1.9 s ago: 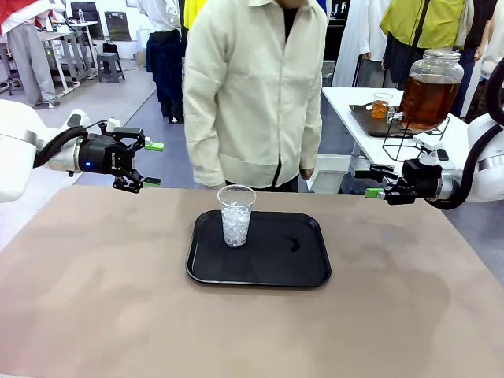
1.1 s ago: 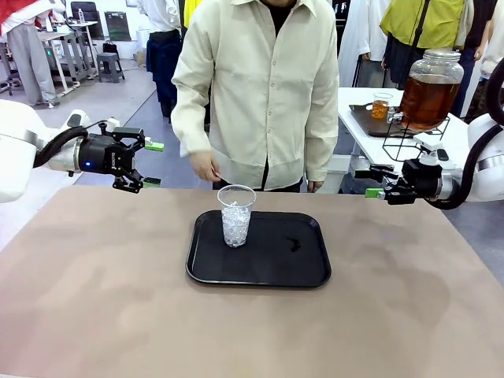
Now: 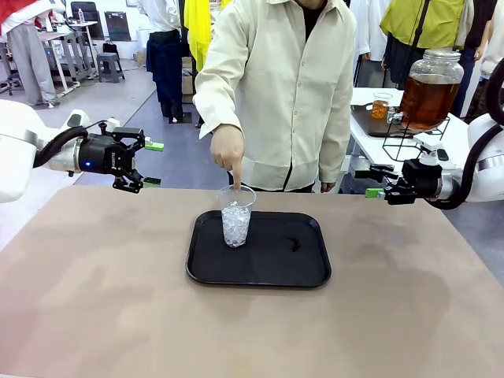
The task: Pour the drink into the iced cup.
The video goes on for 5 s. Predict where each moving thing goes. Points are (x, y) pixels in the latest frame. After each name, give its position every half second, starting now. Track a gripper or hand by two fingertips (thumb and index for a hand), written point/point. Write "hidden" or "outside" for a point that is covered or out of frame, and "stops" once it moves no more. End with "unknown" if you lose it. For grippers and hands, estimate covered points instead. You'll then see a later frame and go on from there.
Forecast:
hand on the left: (239, 165)/(237, 188) (239, 164)/(238, 188) (231, 164)/(232, 188) (227, 164)/(228, 188) (227, 163)/(230, 187) stops
robot's left gripper: (163, 150)/(161, 182) (163, 150)/(161, 182) (162, 142)/(164, 166) (163, 158)/(167, 168) (163, 157)/(167, 168) (166, 171)/(168, 167) (176, 194)/(178, 177) (175, 196)/(178, 179) (179, 202)/(180, 184) (195, 215)/(197, 196) (202, 221)/(204, 201)

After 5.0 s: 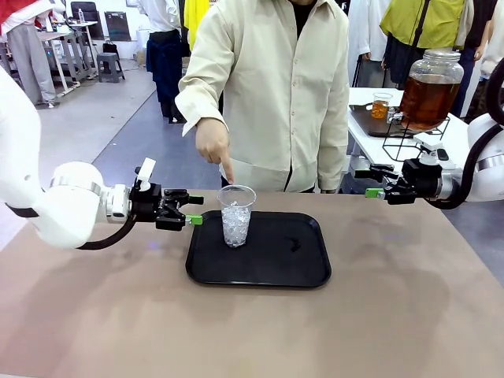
clear plastic cup with ice: (236, 216) (236, 216) (236, 216) (238, 216) (238, 216) (238, 217) (238, 217) (238, 217) (239, 213) (241, 210) (246, 190)
hand on the left: (224, 161)/(232, 183) (224, 162)/(232, 184) (224, 163)/(232, 185) (232, 139)/(231, 148) (220, 171)/(215, 175) (217, 183)/(212, 188) (219, 186)/(214, 192) (220, 189)/(215, 196) stops
robot's left gripper: (202, 221)/(204, 201) (211, 223)/(212, 203) (219, 221)/(220, 202) (227, 224)/(229, 204) (233, 228)/(235, 208) (240, 231)/(242, 211) (242, 230)/(243, 210) (245, 231)/(245, 212) (247, 229)/(247, 213) (249, 216)/(248, 199) (253, 201)/(252, 184)

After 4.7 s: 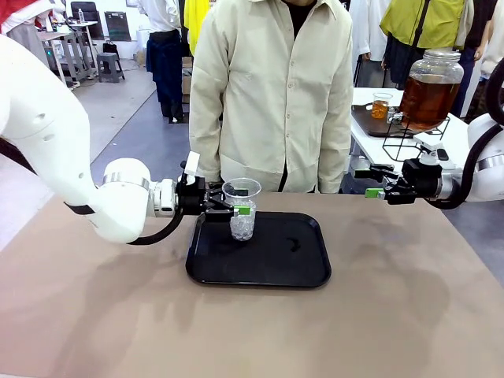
clear plastic cup with ice: (242, 209) (249, 178) (255, 151) stops
hand on the left: (220, 189)/(215, 196) (221, 189)/(216, 196) (223, 188)/(218, 196) (227, 186)/(223, 190) (256, 135)/(249, 131) (281, 100)/(265, 90) (282, 119)/(251, 113) (275, 128)/(250, 119) stops
robot's left gripper: (250, 211)/(249, 194) (257, 192)/(255, 174) (265, 146)/(260, 132) (265, 144)/(261, 131) (265, 144)/(261, 132) (265, 144)/(261, 132) (265, 144)/(261, 132) (265, 144)/(261, 131) (265, 143)/(261, 131) (265, 143)/(261, 131) (261, 146)/(256, 131)

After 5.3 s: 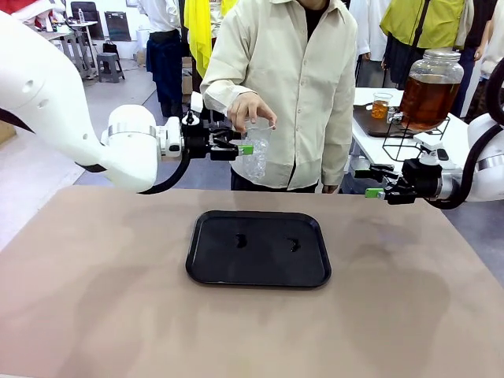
clear plastic cup with ice: (256, 147) (253, 147) (249, 147) (248, 148) (249, 149) (264, 157) (307, 150) (334, 143) (356, 137) (377, 132) (378, 133)
hand on the left: (274, 128)/(254, 121) (270, 128)/(249, 122) (267, 127)/(245, 122) (266, 128)/(244, 123) (266, 129)/(245, 125) (279, 134)/(267, 133) (324, 127)/(318, 135) (350, 115)/(348, 121) (371, 102)/(371, 104) (391, 89)/(394, 86) (396, 94)/(398, 93)
hand on the right: (324, 190)/(327, 195) (324, 190)/(327, 196) (324, 191)/(327, 197) (323, 191)/(326, 197) (322, 191)/(325, 196) (320, 186)/(324, 189) (323, 150)/(327, 161) (336, 138)/(343, 144) (351, 133)/(362, 132) (366, 128)/(381, 119) (366, 129)/(382, 121)
robot's left gripper: (253, 151)/(248, 136) (217, 173)/(217, 158) (187, 192)/(191, 173) (180, 197)/(185, 178) stops

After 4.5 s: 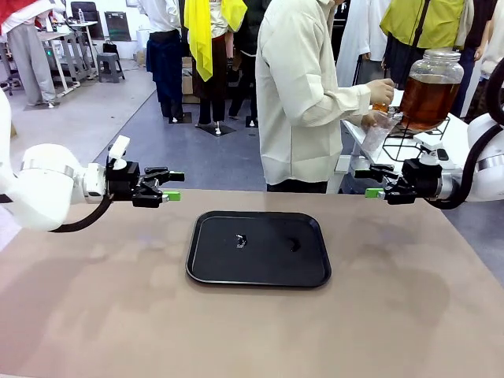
clear plastic cup with ice: (377, 132) (378, 133) (379, 135) (380, 136) (379, 136) (379, 136) (379, 136) (379, 136) (379, 136) (367, 136) (359, 130)
hand on the left: (391, 89)/(394, 86) (396, 94)/(398, 93) (400, 99)/(403, 99) (404, 104)/(407, 106) (404, 104)/(407, 106) (403, 104)/(406, 106) (403, 104)/(406, 106) (400, 107)/(402, 109) (398, 105)/(399, 105) (395, 111)/(397, 117) (382, 124)/(383, 129)

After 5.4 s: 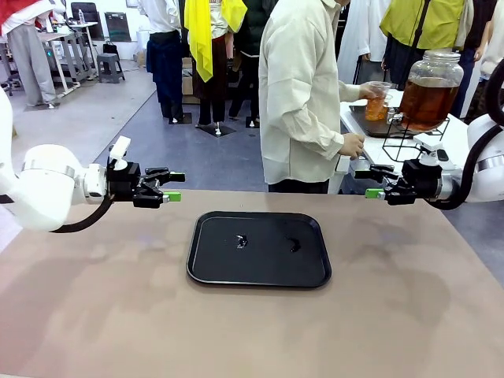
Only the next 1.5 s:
clear plastic cup with ice: (377, 101) (383, 106) (388, 110) (392, 114)
hand on the left: (364, 139)/(362, 148) (360, 150)/(359, 159) (356, 161)/(355, 171) (353, 169)/(352, 180)

